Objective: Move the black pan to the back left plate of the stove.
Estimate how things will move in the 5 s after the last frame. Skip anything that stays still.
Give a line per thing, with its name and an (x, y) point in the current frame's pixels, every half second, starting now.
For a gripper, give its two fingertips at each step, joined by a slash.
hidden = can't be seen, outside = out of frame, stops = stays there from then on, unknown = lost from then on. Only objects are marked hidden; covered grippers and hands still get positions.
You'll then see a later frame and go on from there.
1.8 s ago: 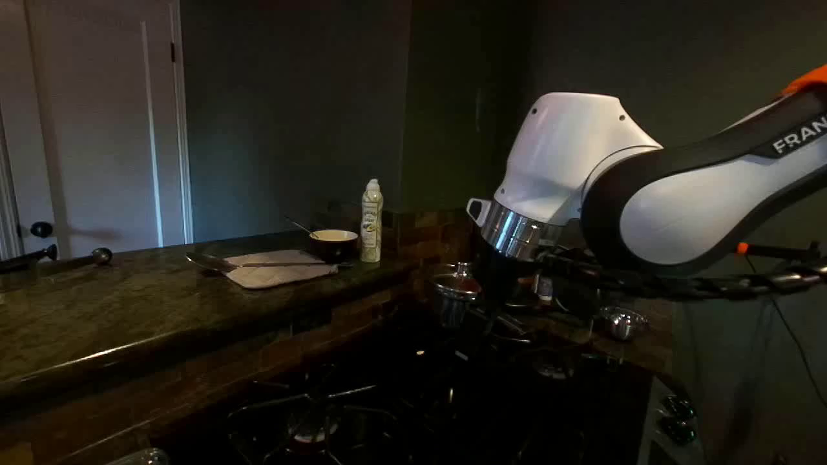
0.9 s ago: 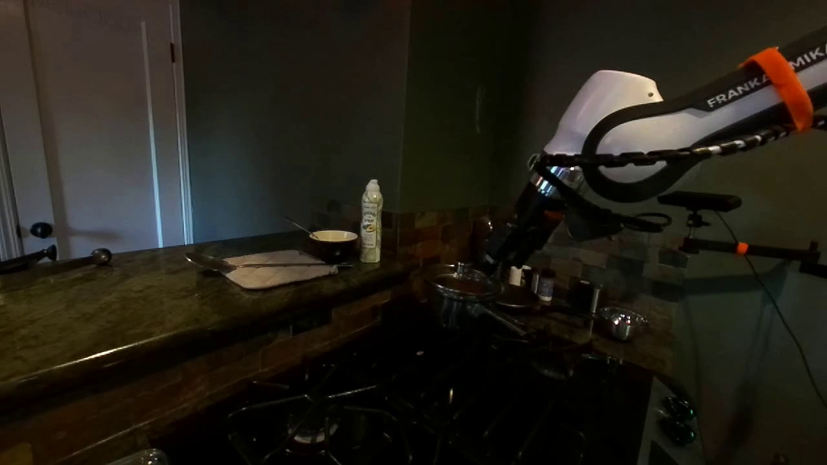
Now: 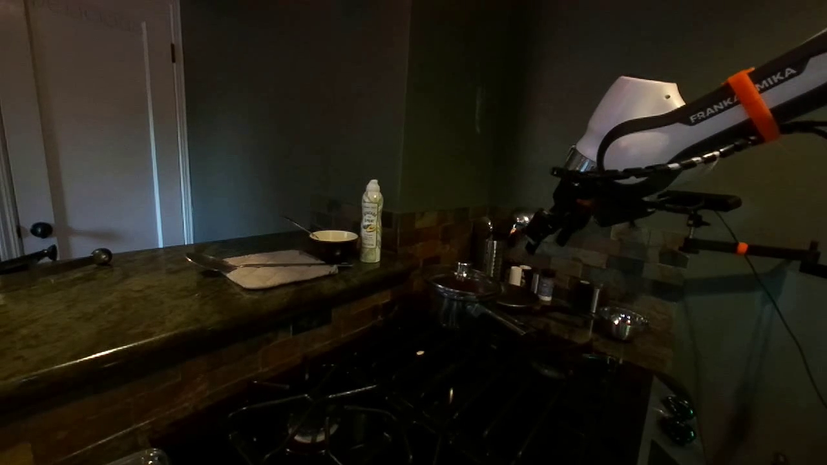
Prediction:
gripper: (559, 244)/(531, 252) (594, 253)/(572, 262) (593, 253)/(571, 263) (589, 255)/(568, 265) (553, 273)/(537, 284) (549, 284)/(535, 295) (554, 292)/(542, 304) (550, 301)/(538, 313) (549, 303)/(537, 314) (544, 313)/(537, 319) (544, 318)/(544, 318)

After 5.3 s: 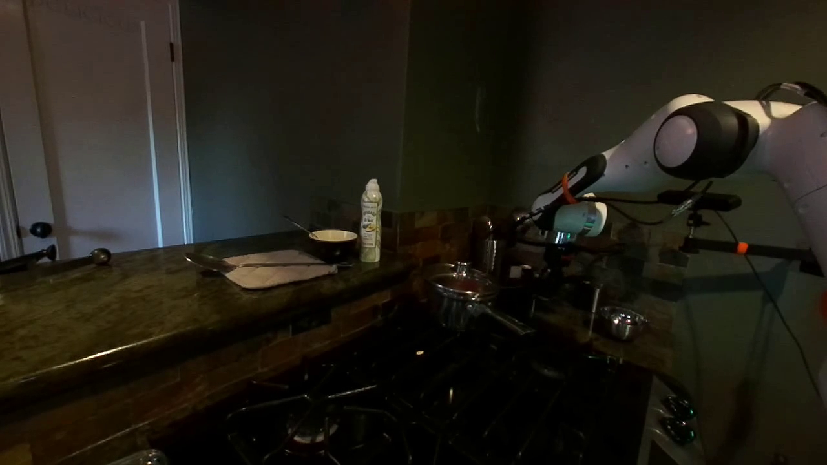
black frying pan: (519, 291) (523, 275) (534, 261) (527, 235) (536, 235) (576, 263) (579, 279) (544, 279) (495, 285) (467, 294) (446, 301)
gripper: (547, 304)/(547, 304) (552, 293)/(552, 293) (563, 281)/(563, 281) (552, 260)/(551, 260) (561, 262)/(561, 262) (608, 293)/(608, 293) (610, 308)/(610, 308) (574, 302)/(574, 302) (529, 312)/(529, 312) (517, 339)/(517, 339) (493, 333)/(494, 333)

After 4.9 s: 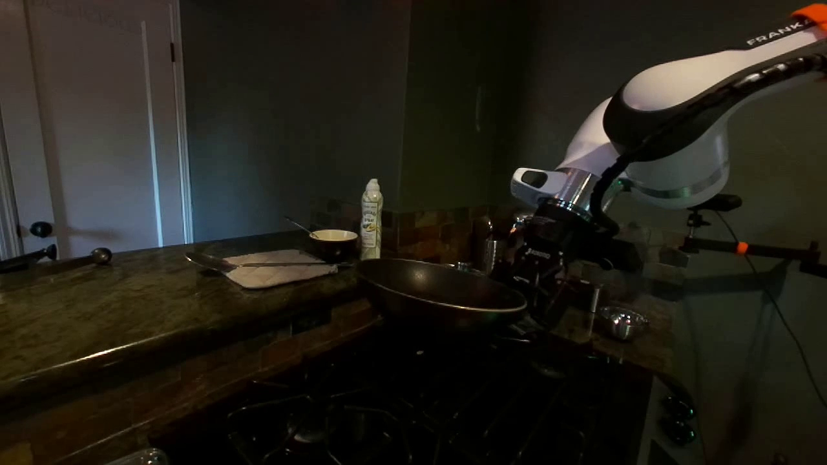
black frying pan: (452, 297) (407, 325) (382, 361) (370, 368) (362, 357) (359, 387) (348, 385) (336, 382) (330, 383) (332, 385) (343, 382)
gripper: (501, 334)/(501, 334) (464, 354)/(464, 354) (446, 397)/(446, 397) (435, 407)/(435, 407) (410, 396)/(410, 396) (414, 425)/(414, 425) (403, 409)/(403, 409) (391, 413)/(391, 413) (384, 422)/(384, 422) (387, 422)/(387, 422) (397, 416)/(397, 416)

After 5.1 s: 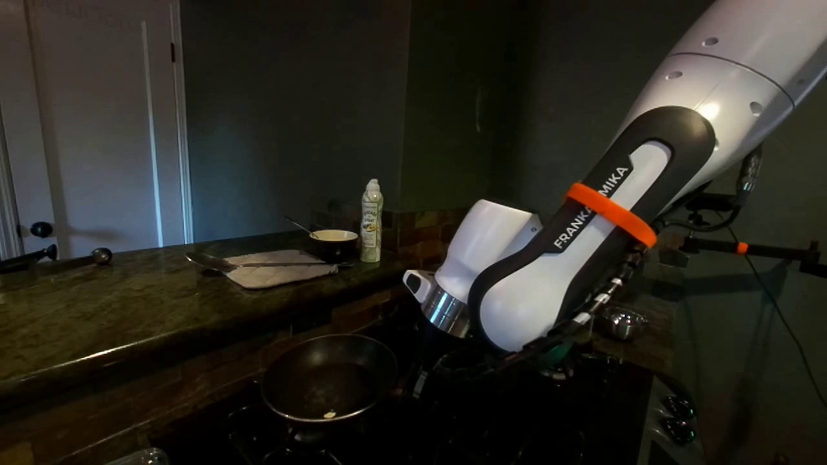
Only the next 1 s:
gripper: (398, 416)/(398, 416) (405, 409)/(403, 423) (413, 386)/(409, 424)

